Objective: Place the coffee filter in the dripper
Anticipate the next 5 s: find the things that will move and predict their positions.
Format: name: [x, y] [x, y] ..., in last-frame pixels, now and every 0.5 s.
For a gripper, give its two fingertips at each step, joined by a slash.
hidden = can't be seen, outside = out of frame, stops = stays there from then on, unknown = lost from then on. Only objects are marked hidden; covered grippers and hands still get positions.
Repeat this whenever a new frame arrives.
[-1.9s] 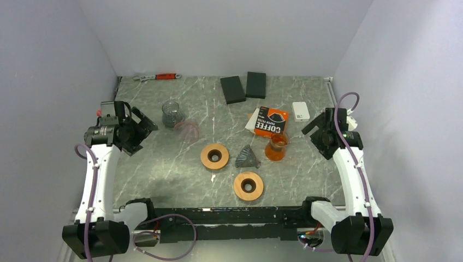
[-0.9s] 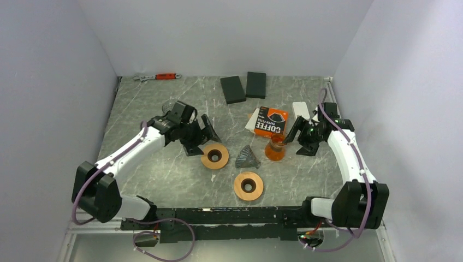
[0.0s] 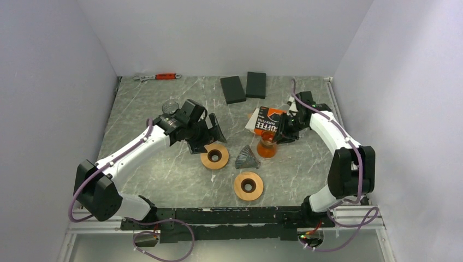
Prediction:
wooden ring holder: [215, 156] [215, 156] [215, 156] [217, 154] [216, 146] [222, 127] [239, 116] [243, 117] [259, 127] [260, 134] [261, 137]
orange glass carafe: [268, 145] [259, 148] stops
robot's left gripper: [207, 151]/[225, 141] [200, 159]/[218, 149] [191, 164]/[208, 152] [203, 157]/[216, 151] [203, 155]/[211, 152] [210, 130]/[219, 128] [230, 118]/[237, 116] [222, 116]/[240, 112] [214, 123]/[231, 118] [221, 134]/[236, 126] [222, 135]/[236, 127]
robot's right gripper: [273, 141]/[277, 142] [263, 141]/[270, 143] [262, 126]/[279, 131] [261, 132]/[278, 140] [261, 131]/[277, 139] [253, 117]/[263, 126] [251, 114]/[253, 118] [253, 118]/[254, 118] [271, 128]/[271, 129] [270, 139]/[270, 140] [270, 139]/[270, 140]

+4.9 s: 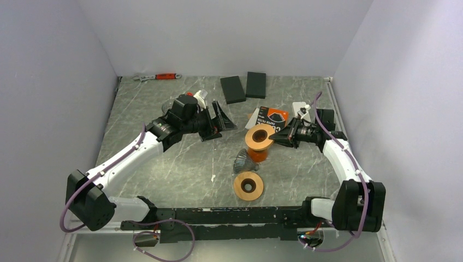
ribbed grey glass dripper: [245, 162] [245, 162] [245, 162] [245, 162] [245, 162] [242, 162] [234, 158] [216, 138] [249, 131] [251, 130] [255, 128]
robot's left gripper: [222, 135]/[236, 127] [223, 137]/[238, 129] [222, 139]/[237, 132] [232, 158]/[247, 159] [239, 163]/[246, 164] [245, 165]/[246, 165] [235, 164]/[235, 164] [217, 139]/[217, 139] [228, 137]/[228, 137] [239, 141]/[239, 141] [241, 137]/[241, 137]
robot's right gripper: [270, 138]/[271, 139] [270, 140]/[272, 143] [270, 136]/[278, 145] [273, 128]/[285, 139] [274, 129]/[286, 141] [274, 129]/[286, 141] [274, 128]/[286, 140] [275, 120]/[287, 131] [276, 108]/[288, 120] [256, 121]/[269, 126] [260, 126]/[262, 126]

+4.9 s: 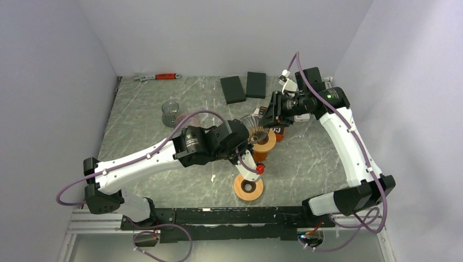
ribbed grey glass dripper: [254, 129] [257, 126] [260, 125] [263, 126] [265, 127] [263, 126] [261, 128] stops
robot's left gripper: [241, 137]/[241, 137] [249, 127]/[239, 142] [262, 111]/[265, 139] [220, 93]/[242, 102] [202, 129]/[223, 123] [208, 137]/[226, 127] [215, 134]/[231, 123] [221, 136]/[236, 124] [230, 134]/[244, 123] [243, 134]/[253, 126] [248, 135]/[254, 130]
robot's right gripper: [259, 124]/[263, 126] [262, 127]/[262, 127] [266, 123]/[267, 123] [274, 121]/[275, 121] [276, 128]/[276, 128] [273, 123]/[273, 123] [272, 129]/[272, 129] [271, 129]/[274, 130] [267, 119]/[282, 125] [268, 120]/[277, 126] [269, 129]/[273, 132]

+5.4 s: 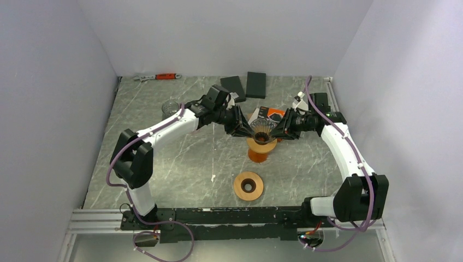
orange and black coffee filter box: [271, 123] [271, 123] [271, 123] [271, 123] [271, 123] [271, 123] [271, 123] [271, 123] [268, 123] [252, 122] [245, 124]
white paper coffee filter: [256, 121] [256, 121] [256, 121] [256, 121] [256, 121] [256, 121] [256, 121] [256, 121] [254, 121] [236, 119] [229, 123]
robot's left gripper: [251, 136]/[254, 133] [245, 140]/[253, 134] [246, 136]/[255, 129] [247, 137]/[252, 133] [250, 135]/[252, 133] [246, 135]/[255, 130] [240, 123]/[252, 117] [225, 114]/[238, 109] [218, 121]/[231, 116] [212, 132]/[224, 126] [207, 132]/[217, 124]
robot's right gripper: [270, 134]/[272, 135] [268, 131]/[277, 137] [271, 125]/[276, 129] [272, 133]/[274, 134] [272, 134]/[273, 135] [272, 129]/[276, 132] [270, 111]/[284, 120] [280, 116]/[292, 130] [275, 117]/[287, 130] [252, 122]/[263, 129] [247, 123]/[260, 128]

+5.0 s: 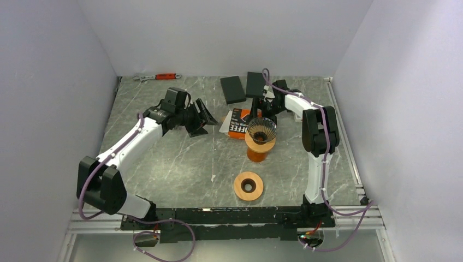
white paper coffee filter: [229, 123] [229, 123] [229, 123] [229, 123] [228, 122] [216, 114] [205, 100] [215, 89] [221, 83] [228, 85] [235, 90]
robot's left gripper: [207, 132]/[218, 124] [213, 130]/[223, 123] [216, 129]/[225, 123] [220, 132]/[222, 131] [218, 127]/[218, 127] [209, 121]/[209, 121] [203, 100]/[203, 100] [208, 98]/[208, 98] [215, 86]/[215, 86] [220, 80]/[220, 80] [232, 81]/[232, 81]
robot's right gripper: [247, 123]/[260, 129] [259, 109]/[273, 115] [268, 116]/[280, 126] [268, 119]/[280, 129] [268, 120]/[280, 130] [272, 109]/[284, 119] [281, 94]/[295, 101] [280, 88]/[294, 89] [268, 97]/[284, 86] [257, 107]/[273, 89] [244, 106]/[259, 87]

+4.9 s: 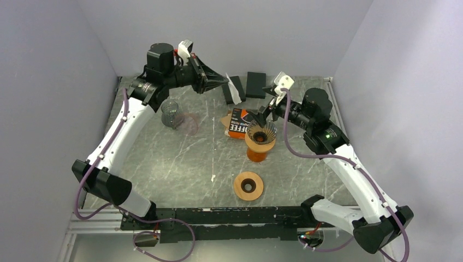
white paper coffee filter: [234, 90] [239, 90] [239, 89] [239, 92] [241, 94] [243, 94] [243, 88] [247, 91] [248, 95] [255, 86] [262, 85]
robot's left gripper: [228, 80]/[228, 80] [235, 80]/[235, 80] [237, 80]/[237, 80] [237, 82]/[237, 82] [237, 84]/[237, 84] [238, 84]/[238, 84] [239, 85]/[239, 85] [238, 88]/[238, 88] [238, 88]/[238, 88] [228, 94]/[234, 74] [197, 85]/[213, 76]
robot's right gripper: [246, 109]/[262, 89] [246, 100]/[256, 89] [245, 99]/[255, 89] [242, 102]/[252, 90] [244, 103]/[254, 91] [244, 101]/[252, 92] [244, 95]/[248, 91] [245, 95]/[253, 87] [248, 91]/[248, 91] [253, 84]/[253, 84] [266, 80]/[266, 80]

